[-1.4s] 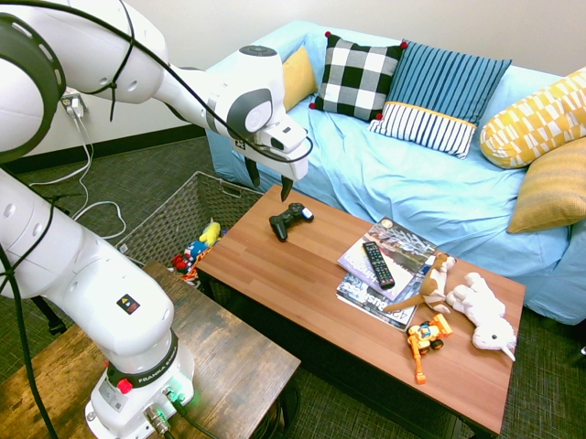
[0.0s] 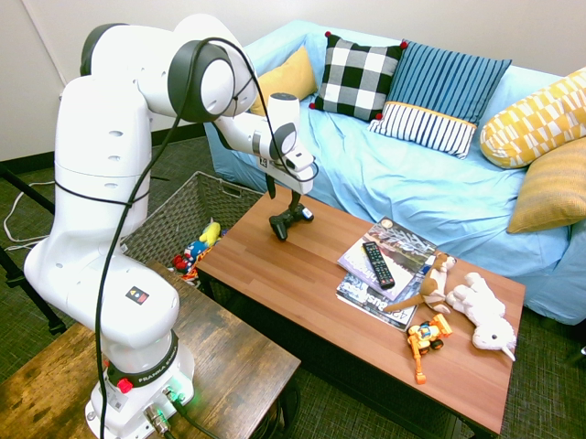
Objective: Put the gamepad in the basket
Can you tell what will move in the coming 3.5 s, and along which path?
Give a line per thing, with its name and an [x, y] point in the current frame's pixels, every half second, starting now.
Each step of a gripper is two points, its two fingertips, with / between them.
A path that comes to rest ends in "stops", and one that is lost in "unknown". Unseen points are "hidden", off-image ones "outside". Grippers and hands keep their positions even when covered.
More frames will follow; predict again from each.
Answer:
black gamepad: [290, 219] [290, 219] [290, 219] [290, 219] [288, 209] [259, 205] [221, 204] [196, 203]
robot gripper: [272, 198]/[292, 212] [274, 210]/[292, 225] [281, 216]/[297, 230] [283, 217]/[295, 227] [280, 207]/[292, 217] [252, 204]/[264, 213] [214, 204]/[226, 211] [190, 204]/[201, 210]

